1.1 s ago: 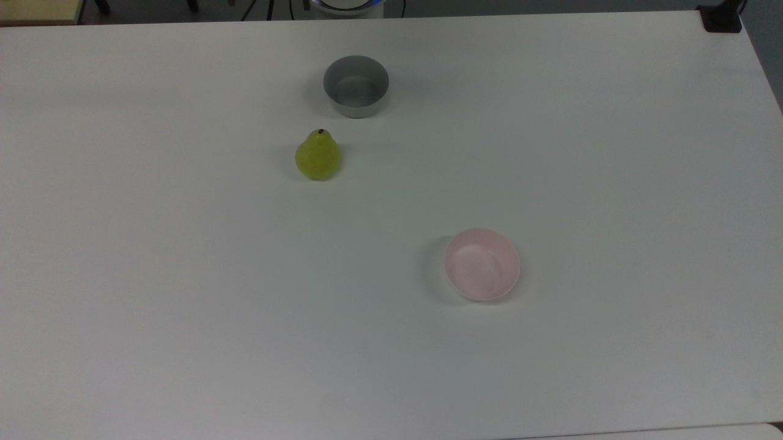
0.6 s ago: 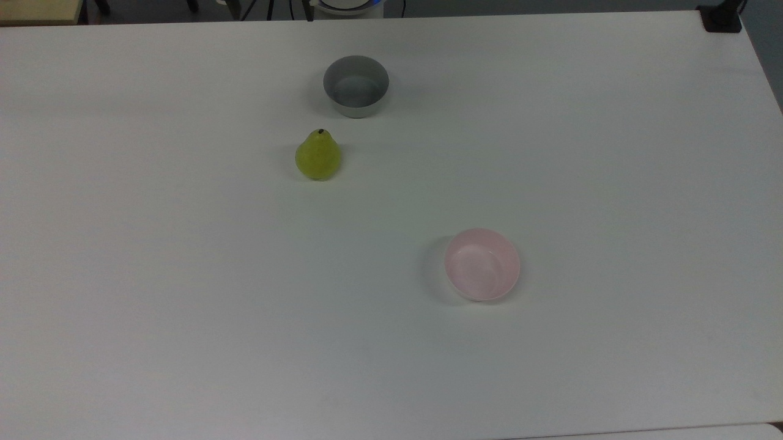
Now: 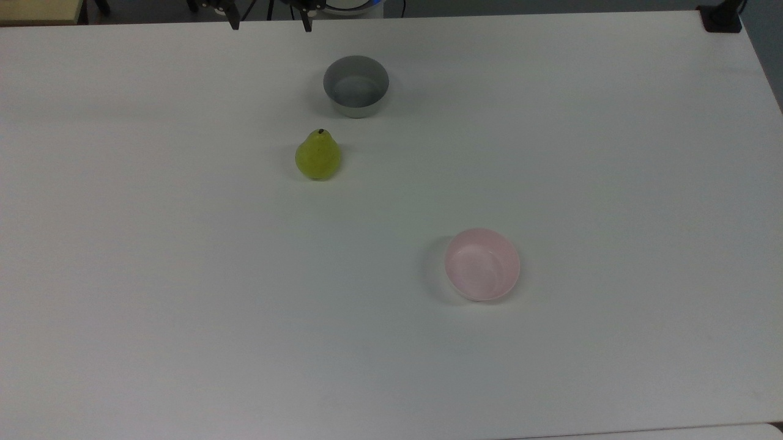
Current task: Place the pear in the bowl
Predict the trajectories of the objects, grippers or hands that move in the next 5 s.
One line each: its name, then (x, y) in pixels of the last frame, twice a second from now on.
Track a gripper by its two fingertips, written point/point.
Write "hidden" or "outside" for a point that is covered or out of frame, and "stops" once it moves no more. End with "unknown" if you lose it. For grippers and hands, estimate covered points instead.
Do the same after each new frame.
green pear: (318, 155) (318, 155) (318, 155) (318, 155) (318, 155) (318, 155) (320, 158) (310, 132) (299, 106) (328, 151) (399, 214)
black robot gripper: (235, 29)/(308, 32) (253, 56)/(325, 57) (262, 94)/(331, 94) (272, 124)/(337, 126) (291, 147)/(351, 148) (292, 155)/(348, 157) (297, 158)/(345, 160) (286, 130)/(335, 132) (272, 108)/(328, 106) (299, 155)/(358, 153) (371, 215)/(428, 218)

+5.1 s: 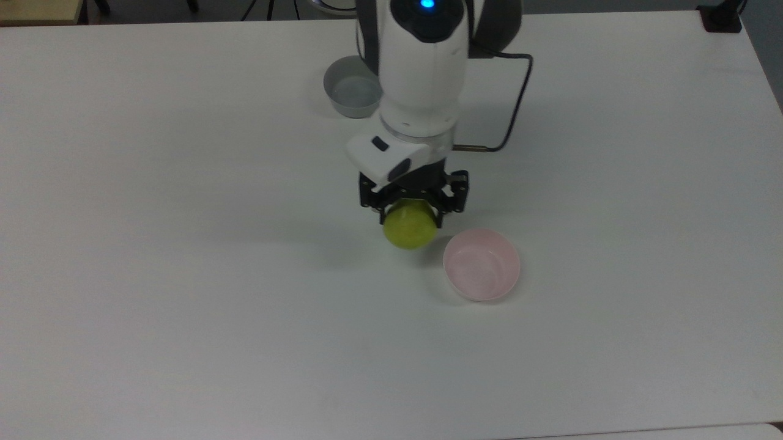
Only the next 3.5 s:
green pear: (410, 222) (462, 240) (468, 248) (476, 252) (484, 265) (489, 277) stops
pink bowl: (482, 265) (482, 265) (481, 264) (485, 264) (491, 268) (497, 271) stops
black robot gripper: (382, 224)/(439, 227) (434, 242)/(491, 247) (441, 250)/(496, 254) (449, 254)/(503, 257) (451, 254)/(510, 258) (441, 242)/(506, 246) (378, 167)/(446, 176) (301, 94)/(373, 104)

